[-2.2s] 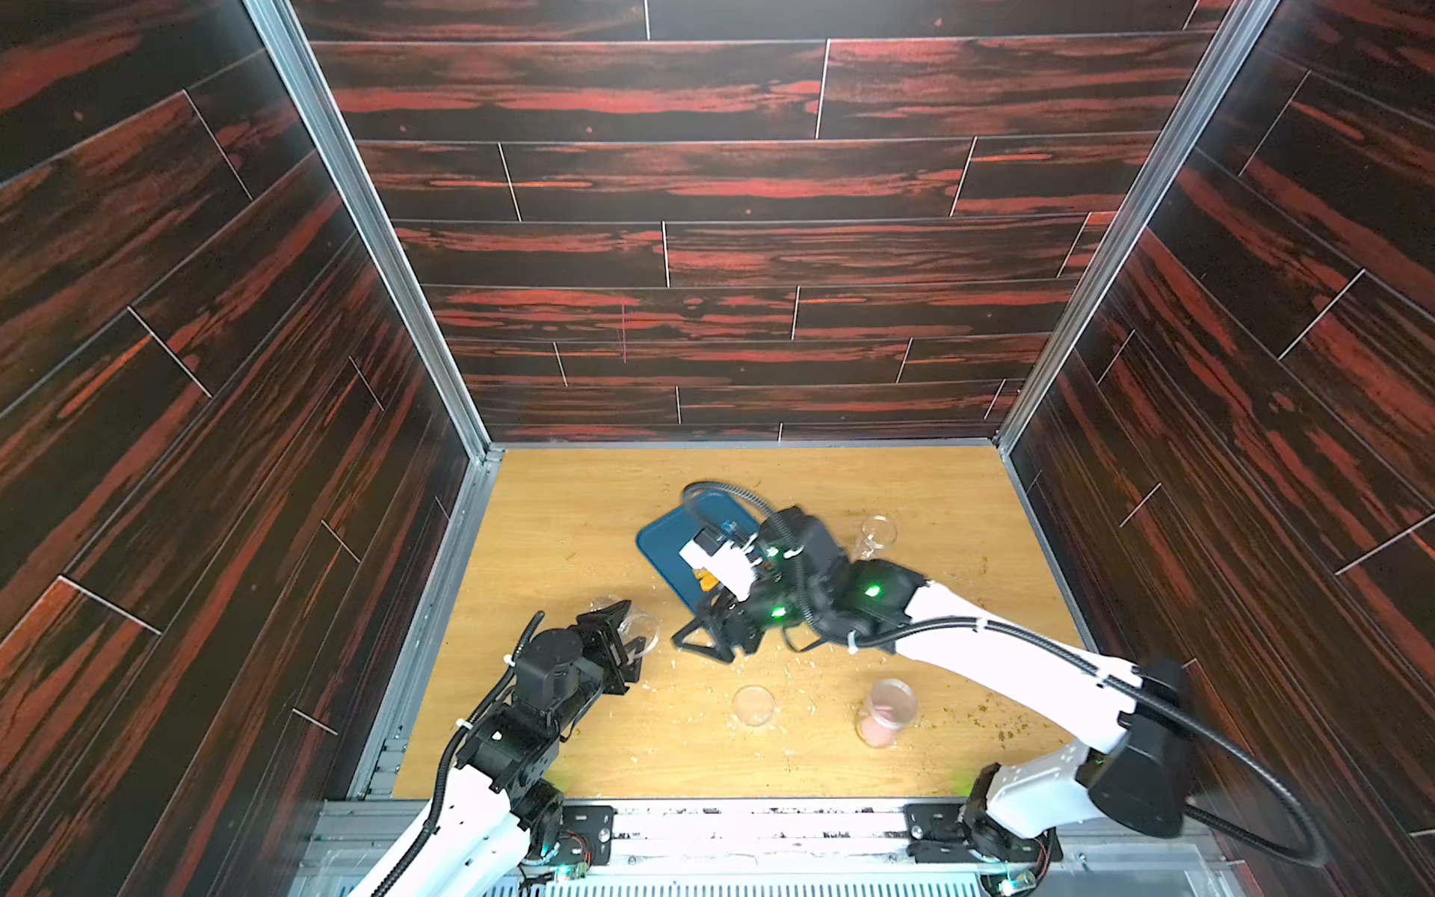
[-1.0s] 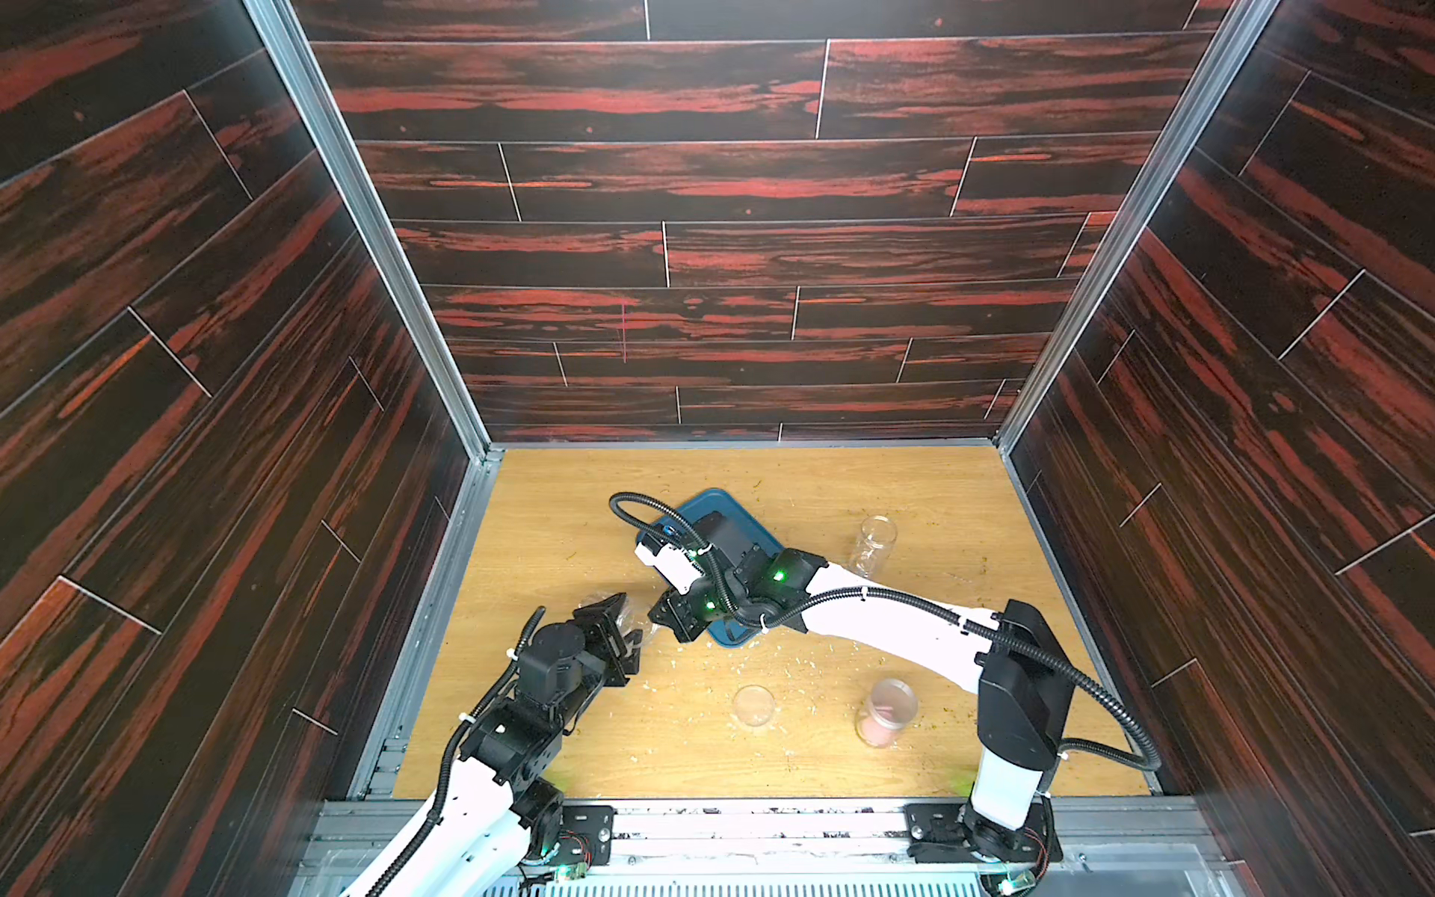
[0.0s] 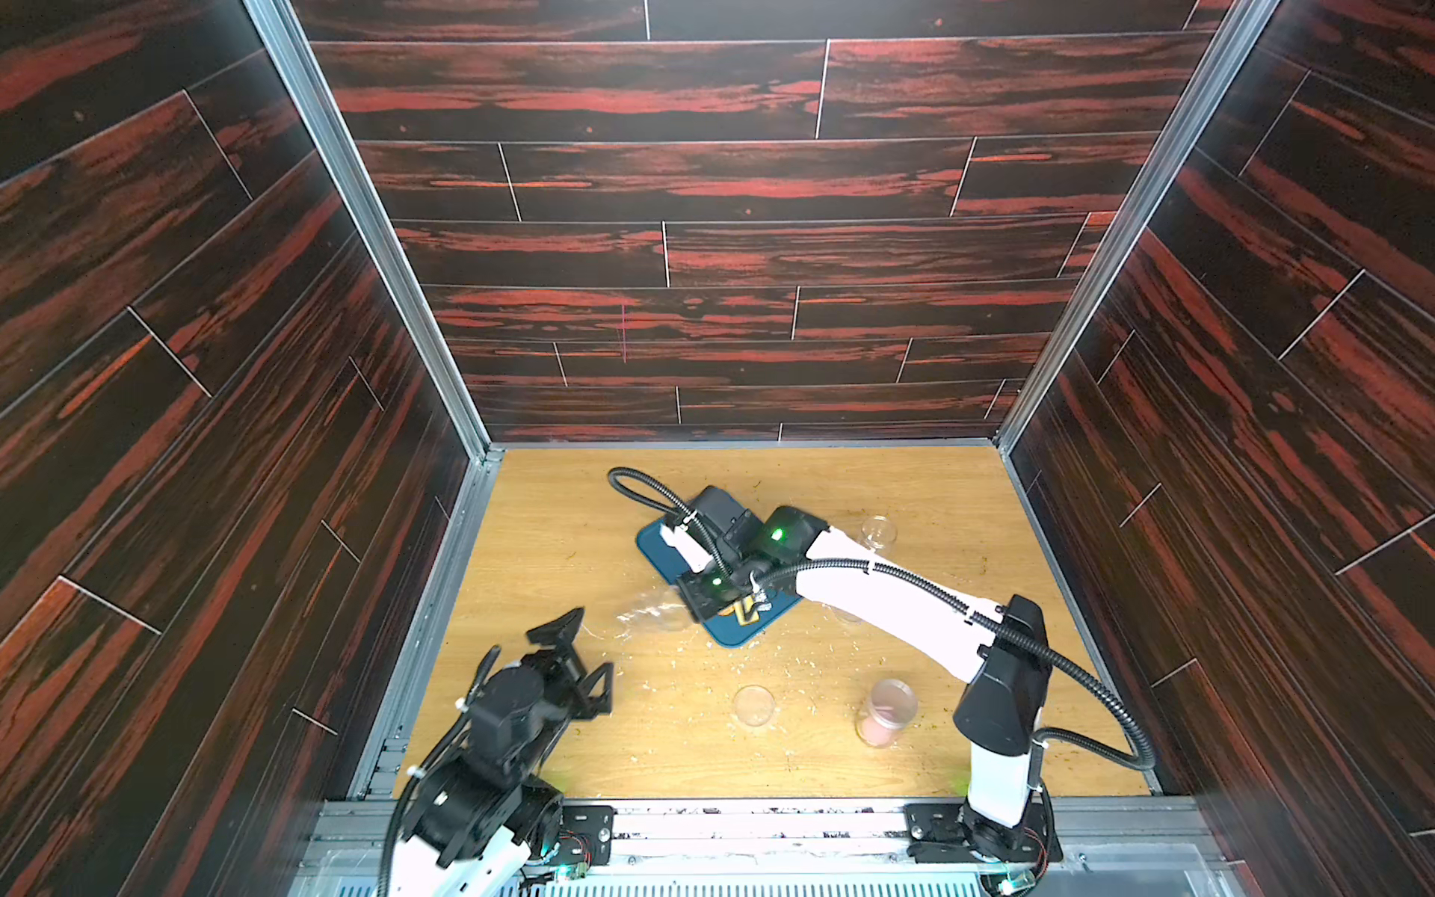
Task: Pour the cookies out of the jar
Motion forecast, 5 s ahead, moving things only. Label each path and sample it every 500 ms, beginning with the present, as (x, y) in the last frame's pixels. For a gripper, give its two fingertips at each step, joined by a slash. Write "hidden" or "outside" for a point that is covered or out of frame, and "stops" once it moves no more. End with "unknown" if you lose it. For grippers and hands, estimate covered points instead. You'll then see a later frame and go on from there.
empty clear plastic jar: (652, 612) (704, 664) stops
clear jar with pink cookies: (886, 713) (886, 713) (886, 713) (886, 713) (886, 713) (886, 713) (886, 713) (886, 713) (885, 711) (881, 704) (818, 622)
clear round jar lid: (892, 700) (892, 700) (892, 700) (892, 700) (892, 700) (892, 700) (892, 700) (892, 700) (892, 697) (892, 688) (842, 611)
robot's left gripper: (608, 664)/(582, 611) (545, 651)/(563, 590) (513, 624)/(558, 573) (507, 625)/(554, 574) (503, 622)/(553, 573) (527, 592)/(580, 552) (574, 573)/(625, 538) (575, 576)/(625, 541) (570, 578)/(620, 542) (581, 575)/(632, 542) (632, 567)/(686, 560)
robot's right gripper: (689, 594)/(690, 593) (730, 638)/(731, 637) (725, 647)/(725, 647) (722, 650)/(728, 645) (705, 636)/(719, 627) (842, 601)/(911, 597) (875, 684)/(943, 689) (855, 693)/(913, 698) (864, 702)/(912, 705) (866, 689)/(907, 692) (810, 590)/(847, 593)

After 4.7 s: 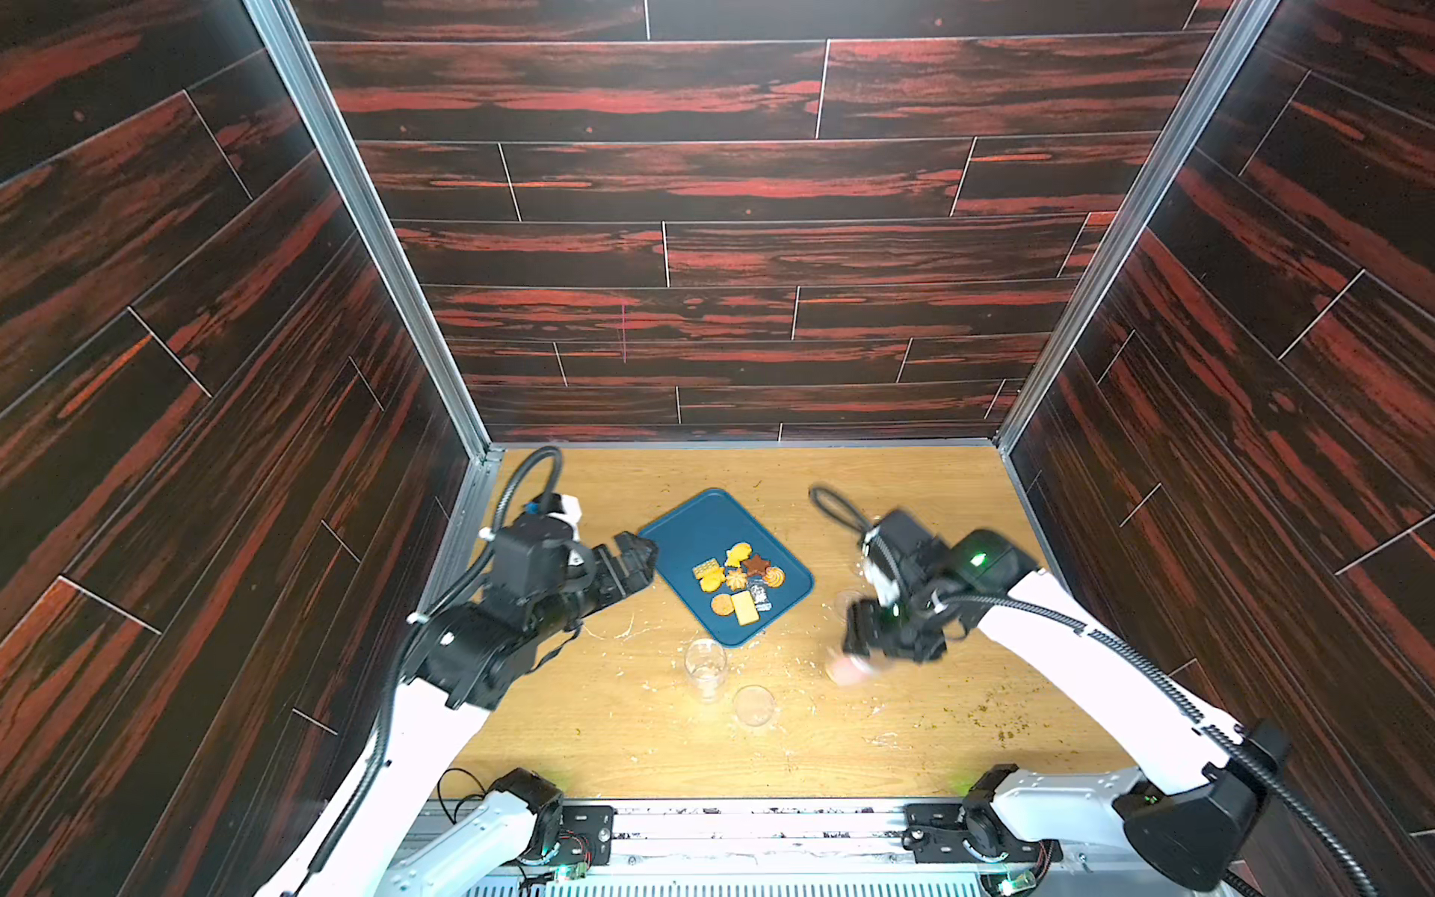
clear jar with pink cookies: (861, 657) (790, 599) (734, 549) (719, 526) (719, 526) (718, 530) (717, 533) (715, 536) (712, 539) stops
clear round jar lid: (879, 644) (817, 590) (769, 543) (757, 522) (757, 523) (755, 528) (753, 531) (751, 534) (747, 536) stops
robot's left gripper: (604, 574)/(656, 547) (634, 557)/(687, 560) (708, 527)/(719, 491) (697, 544)/(685, 490) (713, 542)/(694, 487) (715, 538)/(700, 490) (712, 534)/(699, 495) (702, 538)/(689, 500) (699, 542)/(685, 504) stops
robot's right gripper: (849, 646)/(890, 650) (788, 567)/(821, 571) (752, 531)/(777, 539) (748, 509)/(770, 519) (740, 516)/(762, 526) (734, 523)/(755, 533) (734, 522)/(754, 532) (732, 526)/(764, 542) (732, 512)/(762, 529) (729, 519)/(761, 538) (726, 527)/(757, 543)

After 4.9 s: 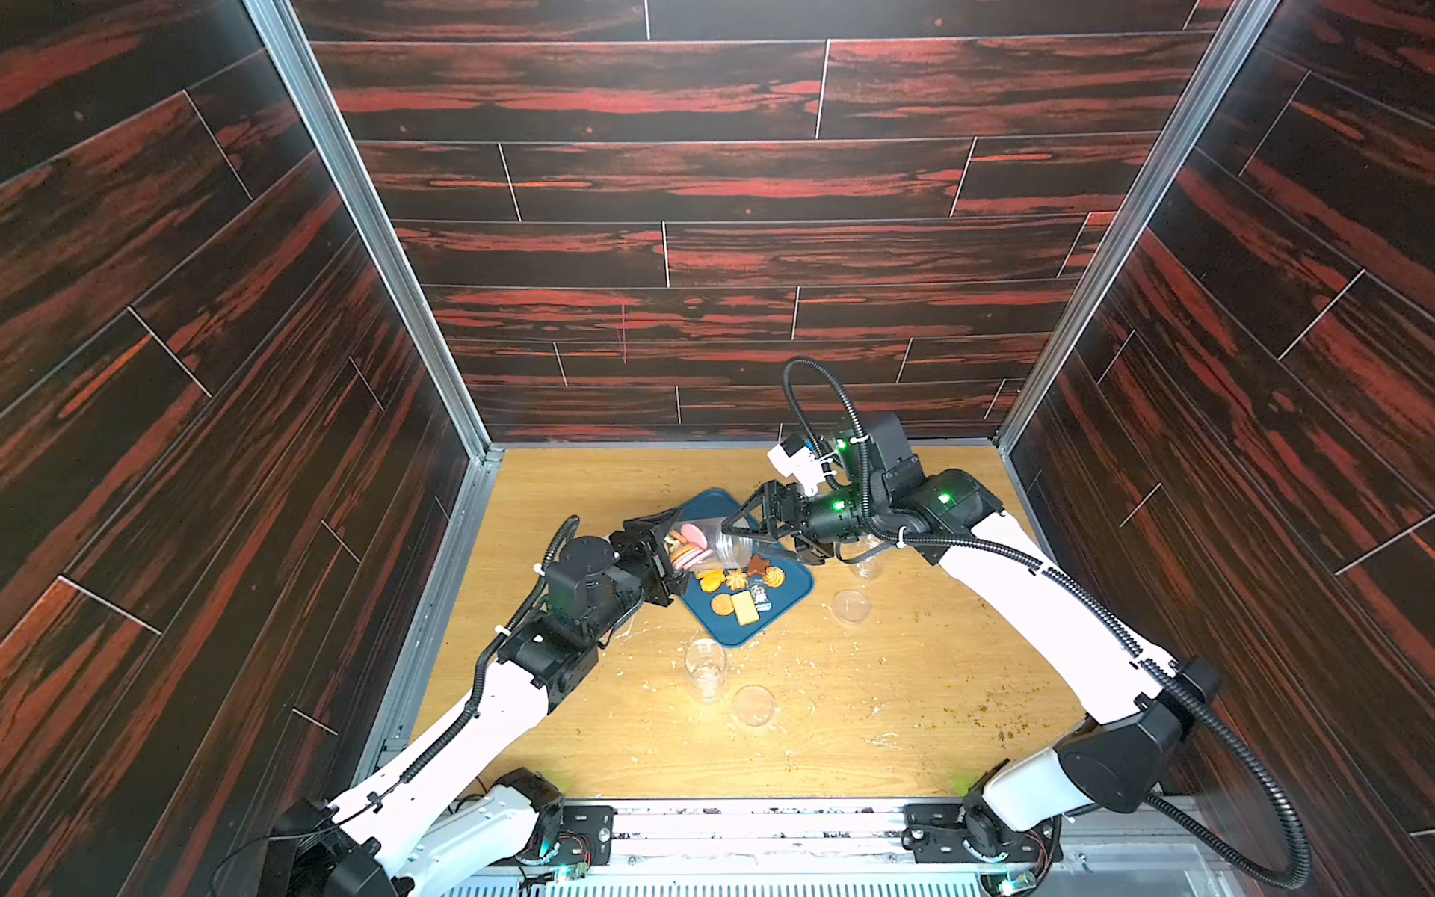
clear jar with pink cookies: (706, 545) (706, 545) (706, 547) (706, 548) (706, 554) (712, 561) (719, 567) (722, 573) (720, 571) (716, 560) (717, 552)
clear round jar lid: (742, 543) (740, 543) (740, 545) (739, 546) (740, 553) (748, 561) (755, 568) (758, 575) (755, 572) (750, 560) (751, 552)
robot's left gripper: (693, 548)/(680, 511) (693, 548)/(681, 510) (692, 549)/(679, 512) (691, 549)/(678, 512) (687, 557)/(676, 519) (693, 561)/(683, 523) (702, 568)/(693, 529) (705, 569)/(697, 531) (707, 579)/(703, 540) (698, 564)/(690, 527) (700, 555)/(692, 518)
robot's right gripper: (727, 527)/(759, 544) (723, 525)/(751, 541) (720, 534)/(745, 549) (721, 537)/(744, 548) (724, 553)/(745, 546) (734, 567)/(752, 542) (745, 584)/(761, 544) (750, 590)/(763, 543) (758, 596)/(764, 554) (787, 572)/(826, 511) (802, 504)/(839, 514)

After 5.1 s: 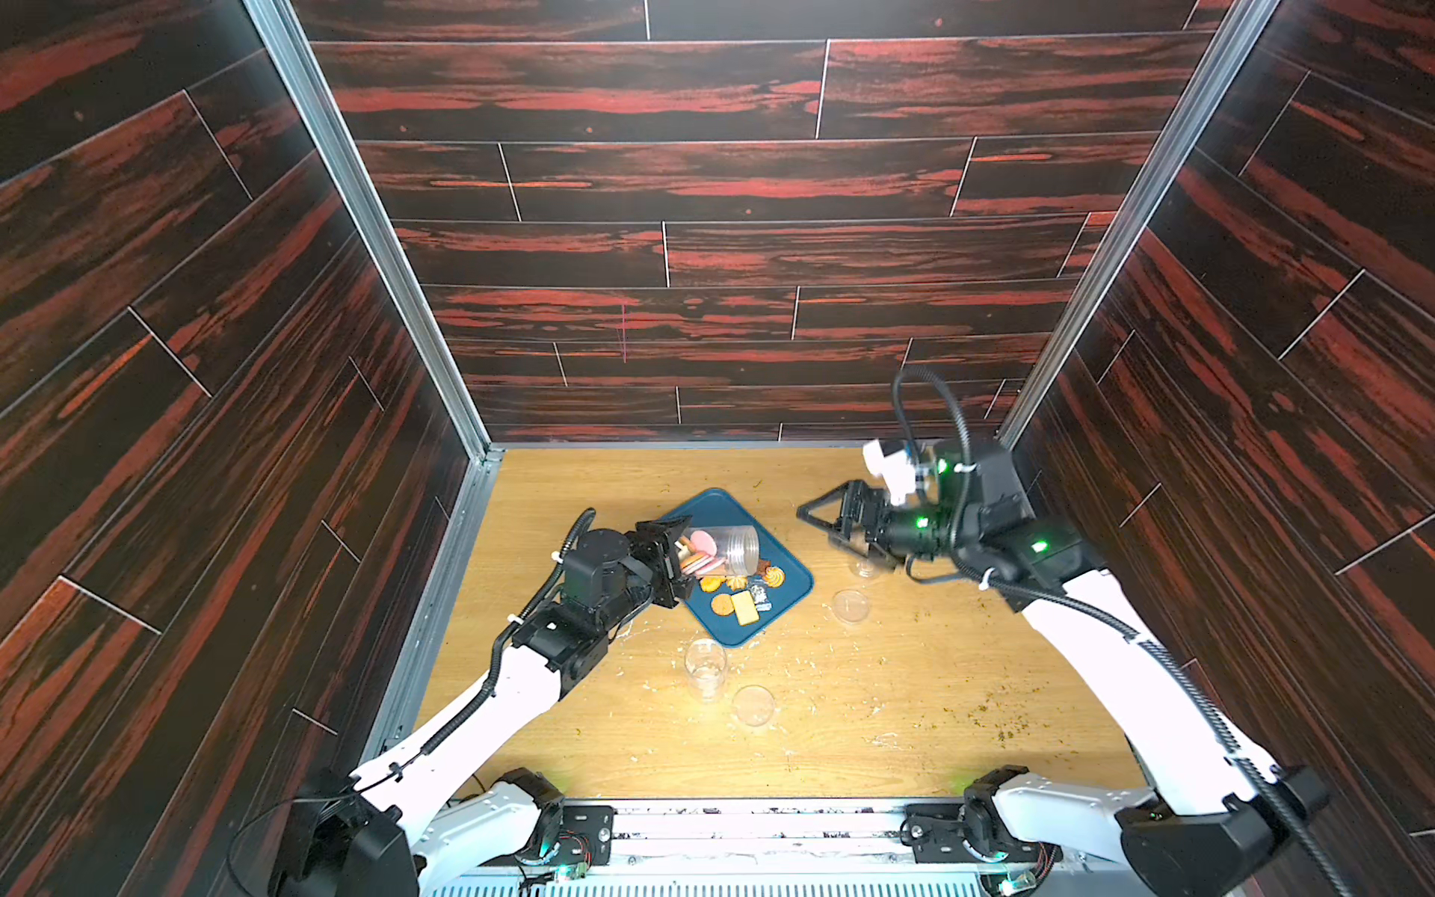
clear jar with pink cookies: (717, 552) (709, 549) (701, 546) (695, 544) (694, 545) (692, 545) (690, 548) stops
clear round jar lid: (751, 552) (742, 548) (734, 544) (729, 543) (727, 544) (726, 545) (723, 547) (721, 552) stops
robot's right gripper: (804, 512)/(834, 536) (784, 526)/(801, 569) (750, 527)/(770, 568) (718, 528)/(739, 567) (707, 531)/(727, 566) (708, 536)/(724, 565) (705, 533)/(725, 567) (702, 535)/(723, 569) (703, 536)/(721, 568) (704, 540)/(719, 567) (708, 548)/(727, 559)

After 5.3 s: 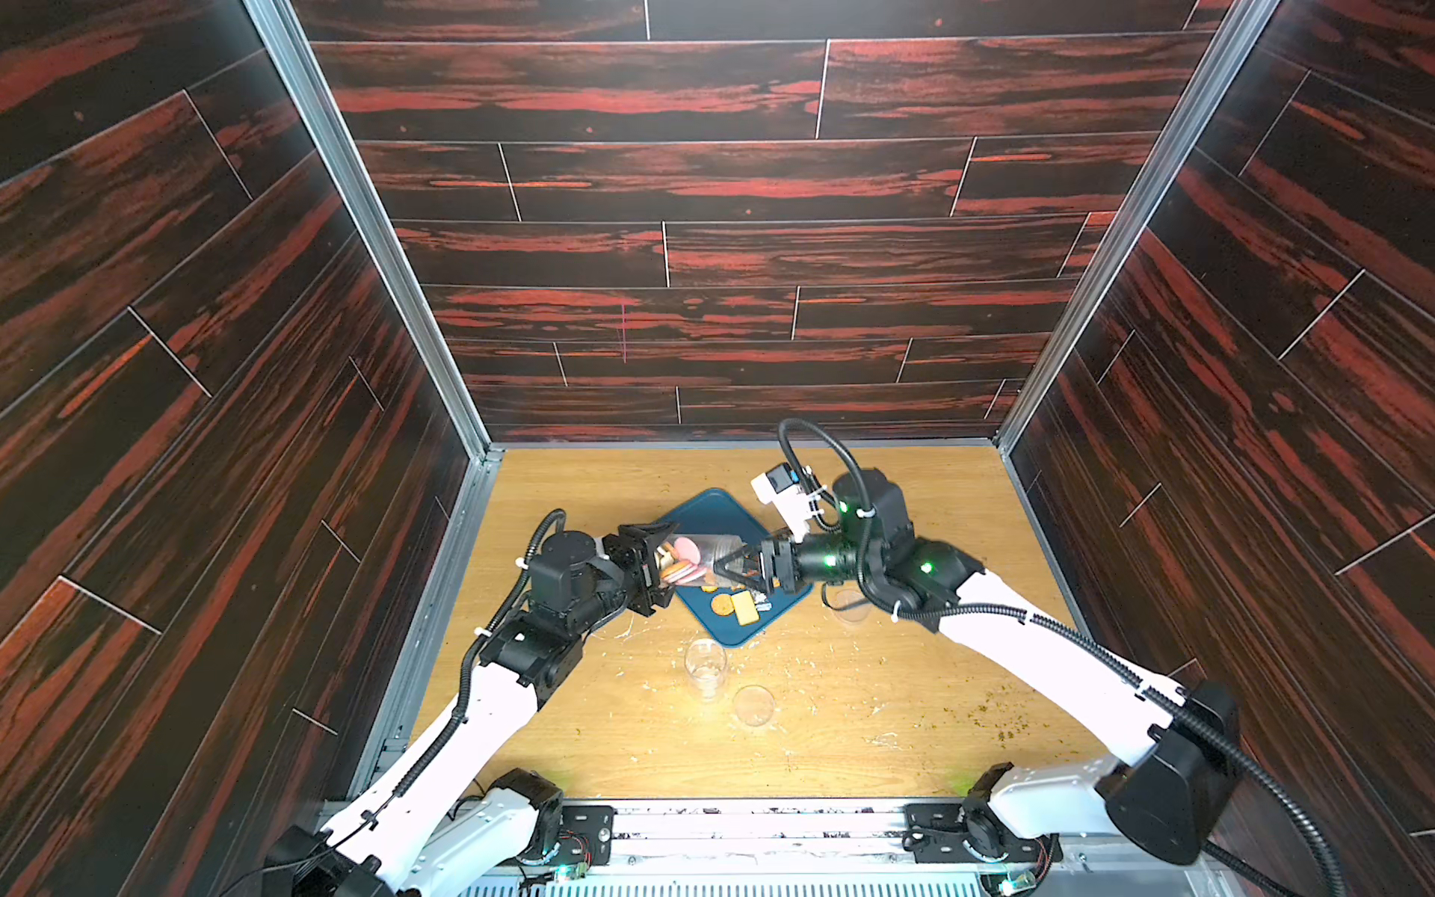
clear jar with pink cookies: (700, 561) (703, 565) (704, 568) (699, 565) (685, 550) (671, 532) stops
clear round jar lid: (733, 561) (739, 566) (739, 574) (733, 570) (718, 553) (705, 533) stops
robot's left gripper: (680, 560)/(673, 522) (684, 563)/(677, 524) (685, 566)/(681, 527) (684, 569)/(680, 530) (685, 563)/(682, 524) (657, 541)/(649, 503) (660, 512)/(651, 477) stops
robot's right gripper: (720, 562)/(738, 552) (726, 579)/(743, 540) (730, 587)/(743, 542) (729, 588)/(738, 547) (728, 585)/(736, 541) (733, 520)/(782, 467) (727, 527)/(757, 553) (715, 515)/(738, 550) (702, 505)/(723, 539) stops

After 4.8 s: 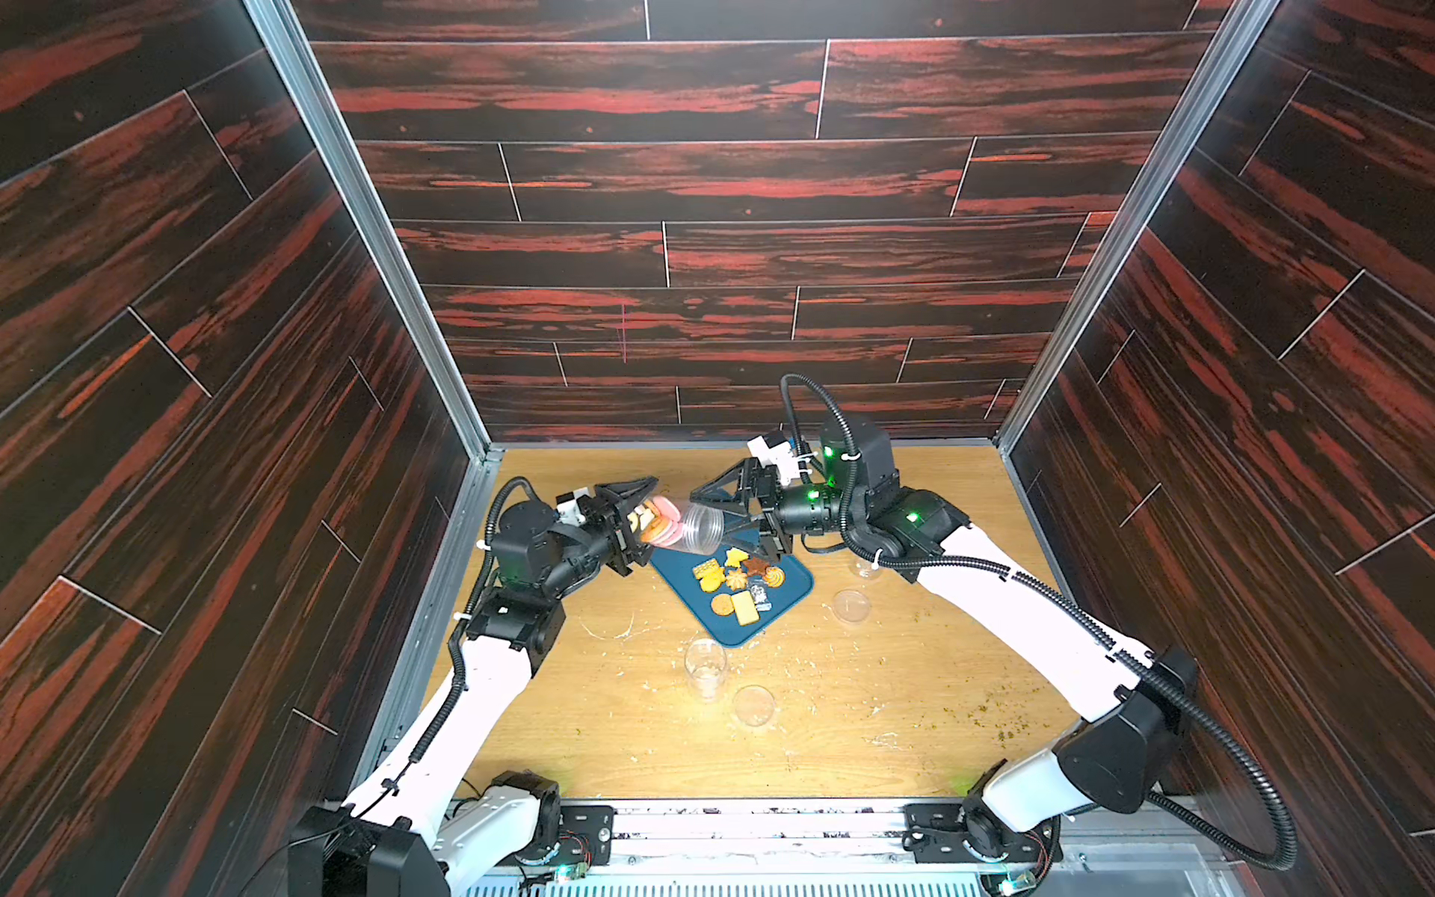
clear jar with pink cookies: (679, 525) (677, 529) (677, 529) (681, 535) (681, 538) (677, 535) (676, 540) (672, 548) stops
clear round jar lid: (713, 531) (711, 536) (711, 538) (717, 546) (730, 553) (765, 569) (818, 633) (845, 713) stops
robot's left gripper: (665, 516)/(655, 480) (664, 521)/(656, 485) (664, 521)/(655, 484) (666, 525)/(658, 488) (666, 533)/(659, 494) (665, 532)/(660, 494) (661, 538)/(659, 501) (656, 543)/(654, 505) stops
robot's right gripper: (696, 494)/(716, 529) (690, 506)/(709, 538) (691, 512)/(707, 538) (696, 524)/(718, 528) (714, 583)/(732, 537) (752, 551)/(781, 514) (801, 654)/(837, 642) (822, 707)/(860, 701) stops

